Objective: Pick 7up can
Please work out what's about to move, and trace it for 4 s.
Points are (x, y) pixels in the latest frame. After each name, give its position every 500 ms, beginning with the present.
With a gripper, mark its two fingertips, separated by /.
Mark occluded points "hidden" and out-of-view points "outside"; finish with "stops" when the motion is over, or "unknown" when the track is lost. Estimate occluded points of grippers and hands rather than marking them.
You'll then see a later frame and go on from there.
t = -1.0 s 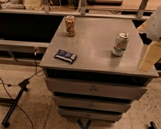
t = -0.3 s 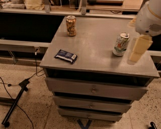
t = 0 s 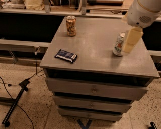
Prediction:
white and green 7up can: (121, 44) (121, 44) (121, 44) (121, 44) (121, 44) (121, 43) (121, 41) (121, 40) (121, 38)
robot gripper: (125, 54)/(122, 20) (121, 48)/(118, 19) (121, 47)/(121, 22) (122, 47)/(122, 24) (121, 46)/(122, 26) (120, 43)/(121, 33) (120, 41)/(120, 34) (121, 41)/(121, 34) (121, 38)/(121, 31)

